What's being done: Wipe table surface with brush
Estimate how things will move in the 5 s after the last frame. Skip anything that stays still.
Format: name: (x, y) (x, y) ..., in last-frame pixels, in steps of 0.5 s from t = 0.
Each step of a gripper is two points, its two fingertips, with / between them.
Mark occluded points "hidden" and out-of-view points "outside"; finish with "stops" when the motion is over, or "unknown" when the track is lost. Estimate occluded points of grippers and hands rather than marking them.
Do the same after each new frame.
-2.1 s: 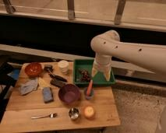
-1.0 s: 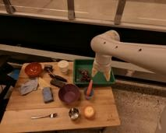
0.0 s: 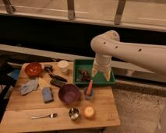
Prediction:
robot's right gripper: (95, 76)/(111, 80) (92, 69)/(108, 73) (81, 61)/(96, 64) (80, 62)/(94, 65) (66, 64)/(80, 67) (66, 64)/(80, 67) (56, 67)/(70, 68) (49, 71)/(63, 70) (51, 68)/(65, 68) (50, 70)/(64, 70) (49, 72)/(62, 71)

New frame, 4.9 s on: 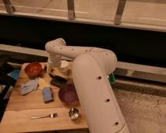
black-handled brush: (55, 74) (55, 74) (55, 74) (55, 74) (53, 76) (52, 76) (50, 74) (53, 74) (54, 73) (50, 72) (49, 75)
dark scouring sponge: (58, 83) (58, 83) (58, 83) (58, 84) (55, 86) (53, 88) stops
robot's right gripper: (49, 72)/(62, 71) (49, 73)/(61, 72) (48, 75)/(60, 74) (48, 77)/(59, 76) (53, 77)/(54, 77) (53, 77)/(54, 77) (51, 74)/(52, 74) (52, 73)/(53, 72) (56, 70)/(57, 70) (50, 69)/(51, 69) (50, 73)/(51, 73)

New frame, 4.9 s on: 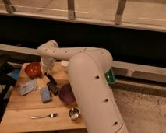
black-handled brush: (49, 75) (52, 75) (51, 74) (53, 75) (53, 76) (51, 76) (53, 76) (53, 74) (51, 75) (55, 75) (52, 73)
robot's right gripper: (49, 72)/(50, 72) (53, 74)/(54, 73) (52, 71)/(53, 71) (51, 75)/(52, 75) (57, 73)/(58, 72) (51, 73)/(52, 72) (54, 76)/(55, 76) (55, 72)/(56, 72) (50, 74)/(51, 74) (56, 75)/(57, 74) (53, 71)/(54, 70)

